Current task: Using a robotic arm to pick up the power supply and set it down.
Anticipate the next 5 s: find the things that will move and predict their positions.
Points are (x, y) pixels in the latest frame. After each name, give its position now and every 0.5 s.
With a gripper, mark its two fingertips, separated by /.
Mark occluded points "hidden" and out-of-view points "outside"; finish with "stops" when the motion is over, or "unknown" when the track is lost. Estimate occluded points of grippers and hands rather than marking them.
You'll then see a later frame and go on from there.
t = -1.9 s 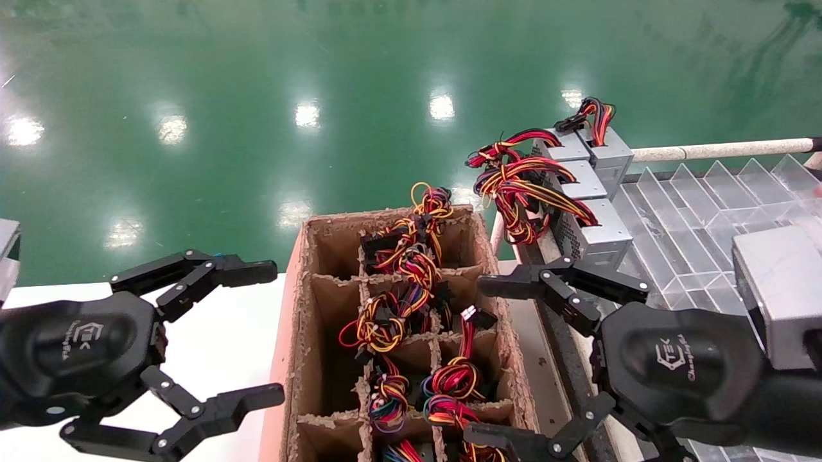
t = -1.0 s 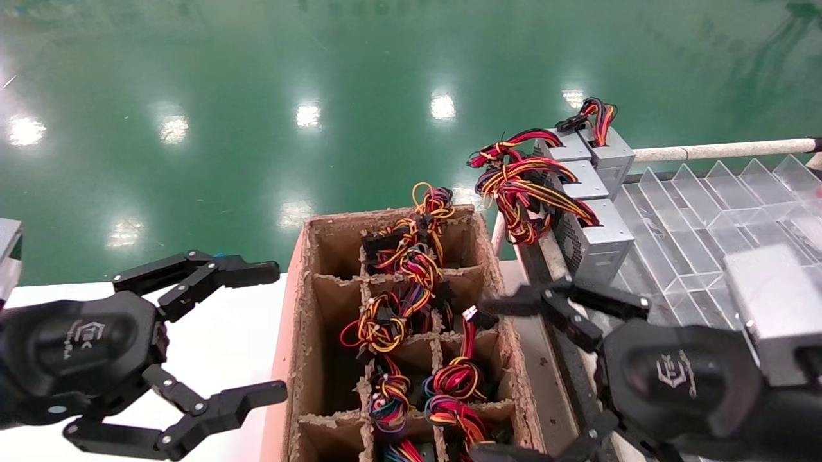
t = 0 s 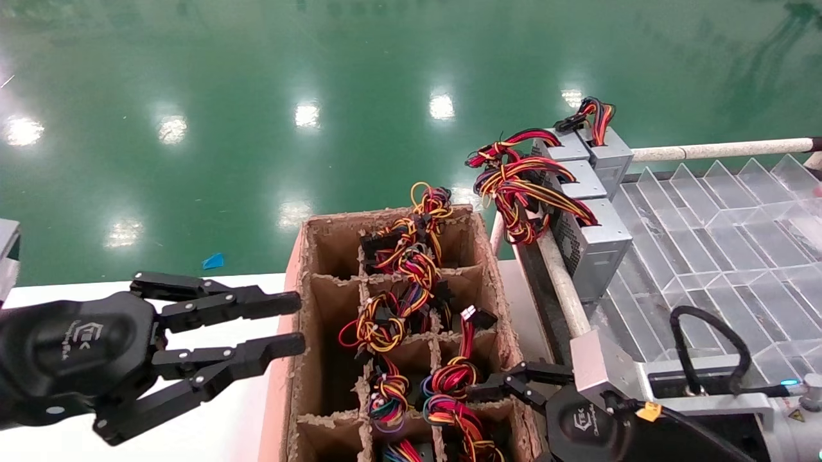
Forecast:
gray power supply with colored cables: (477, 449) (477, 449) (477, 451) (480, 452) (506, 415) (589, 251) (663, 166) (711, 182) (707, 175) (699, 163) (696, 155)
robot's left gripper: (299, 349)/(296, 298) (302, 328)/(301, 315) stops
robot's right gripper: outside/(473, 423) outside/(463, 431) outside/(463, 448) (472, 460)/(471, 454) (505, 385)/(504, 380) (621, 172)/(621, 166) (769, 23)/(772, 17) (789, 53)/(792, 49) (747, 70)/(750, 67) (732, 73)/(734, 70) (719, 84)/(721, 81)

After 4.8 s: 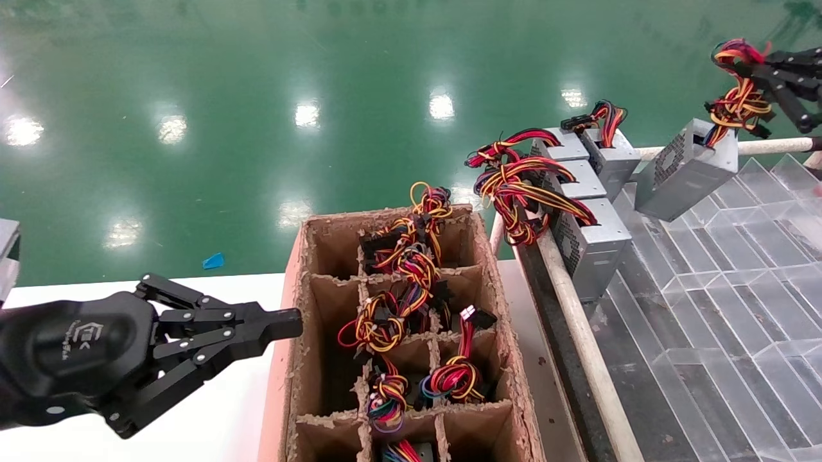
gray power supply with colored cables: (695, 157) (698, 152) (701, 148) (661, 151) (660, 163) (659, 170) stops
robot's right gripper: (724, 80)/(727, 77) (727, 74)/(730, 71) (714, 65)/(717, 62) (650, 76)/(652, 73) (652, 87)/(654, 84) (636, 97)/(638, 95) (632, 108)/(634, 105) (642, 93)/(648, 87) (654, 75)/(672, 47) (606, 104)/(637, 54) (555, 152)/(588, 93)

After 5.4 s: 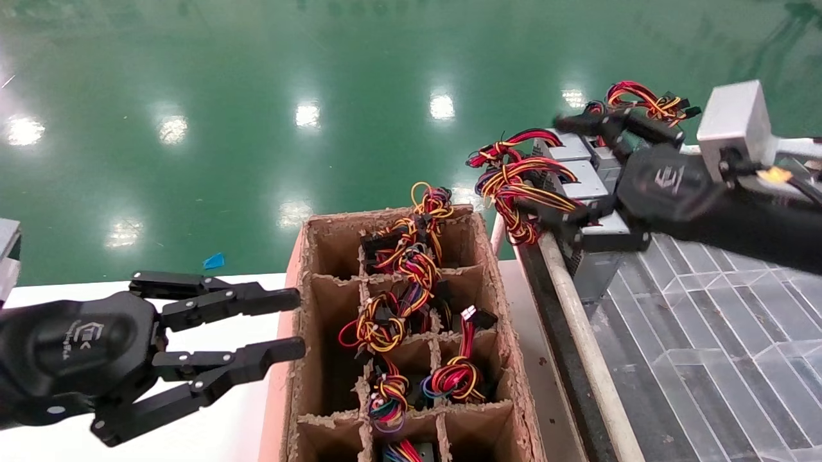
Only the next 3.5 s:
robot's left gripper: (301, 336)/(300, 308) (294, 364)/(291, 287) (282, 385)/(279, 273) (278, 390)/(276, 270) stops
robot's right gripper: (517, 214)/(545, 149) (482, 366)/(493, 270) outside/(473, 354) (477, 461)/(477, 337) (477, 454)/(478, 332) stops

